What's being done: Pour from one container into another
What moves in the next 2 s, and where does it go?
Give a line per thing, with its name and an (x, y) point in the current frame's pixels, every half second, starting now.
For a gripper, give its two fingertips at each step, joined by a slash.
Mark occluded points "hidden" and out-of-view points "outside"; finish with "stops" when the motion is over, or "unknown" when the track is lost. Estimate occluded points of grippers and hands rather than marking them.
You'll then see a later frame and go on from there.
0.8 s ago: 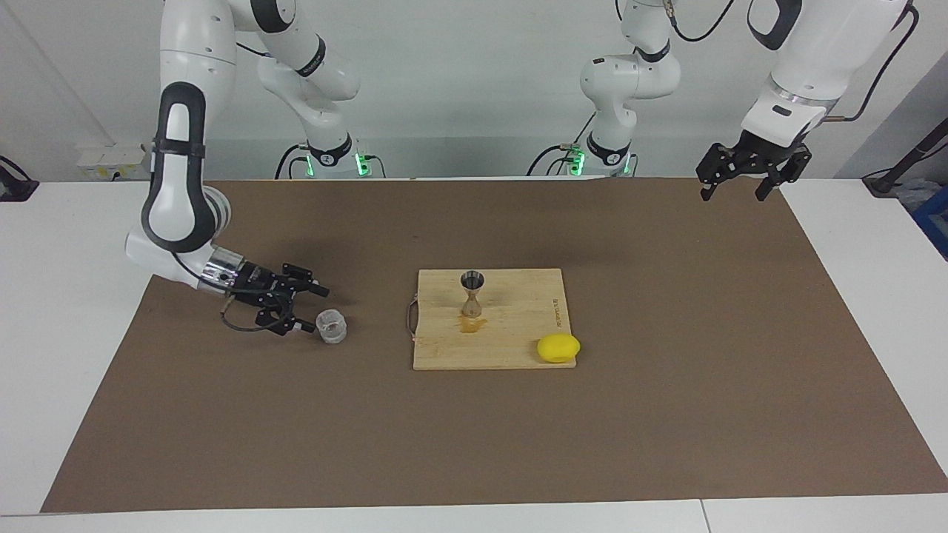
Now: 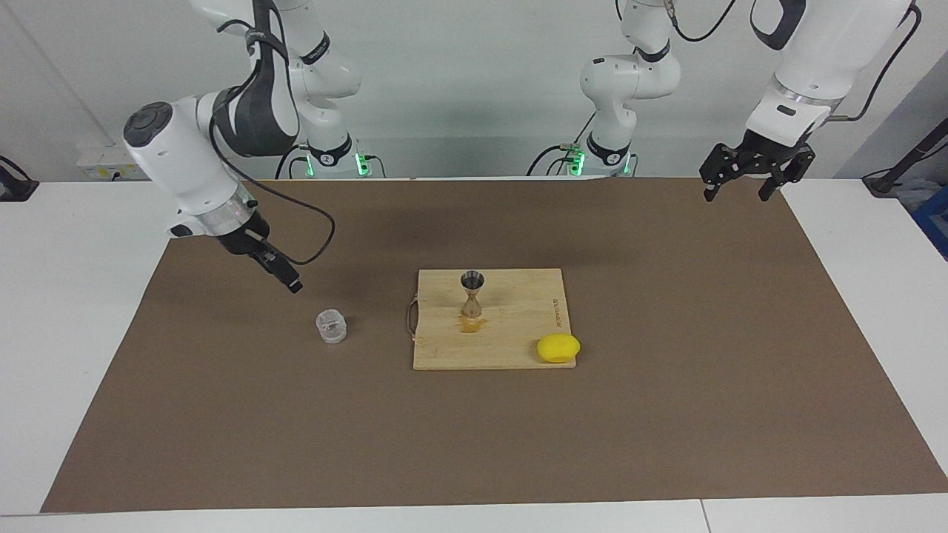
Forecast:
robot's left gripper: (712, 197)/(763, 196) (718, 205)/(770, 203) stops
robot's right gripper: (272, 269)/(296, 290) (234, 243)/(279, 255) (193, 193)/(244, 205) (205, 178)/(256, 187) (201, 180)/(255, 185)

